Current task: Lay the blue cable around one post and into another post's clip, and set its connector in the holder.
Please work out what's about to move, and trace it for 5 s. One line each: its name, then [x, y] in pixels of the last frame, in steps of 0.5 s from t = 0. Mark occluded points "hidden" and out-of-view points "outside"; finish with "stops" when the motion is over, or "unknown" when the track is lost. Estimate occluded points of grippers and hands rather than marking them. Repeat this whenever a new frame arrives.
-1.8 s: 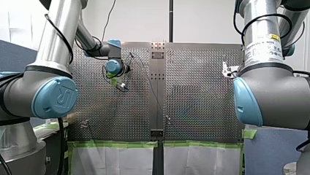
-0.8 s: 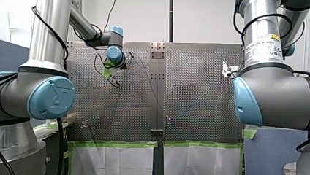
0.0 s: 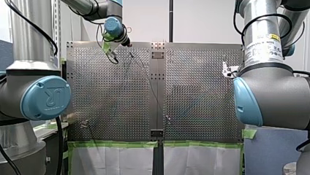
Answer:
robot's left gripper: [126, 43] [128, 30] [129, 36] [127, 38] [128, 41] [123, 44] [120, 43] stops

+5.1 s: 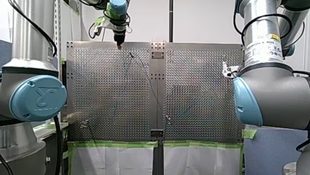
robot's left gripper: [121, 42] [125, 47] [132, 61] [136, 80] [133, 96] [130, 109] [125, 125] [119, 132] [114, 137] [124, 128] [125, 123]

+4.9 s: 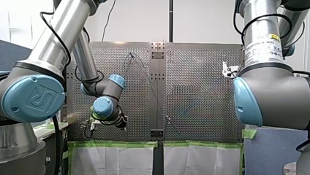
robot's left gripper: [124, 124] [127, 119] [127, 115] [129, 109] [130, 105] stops

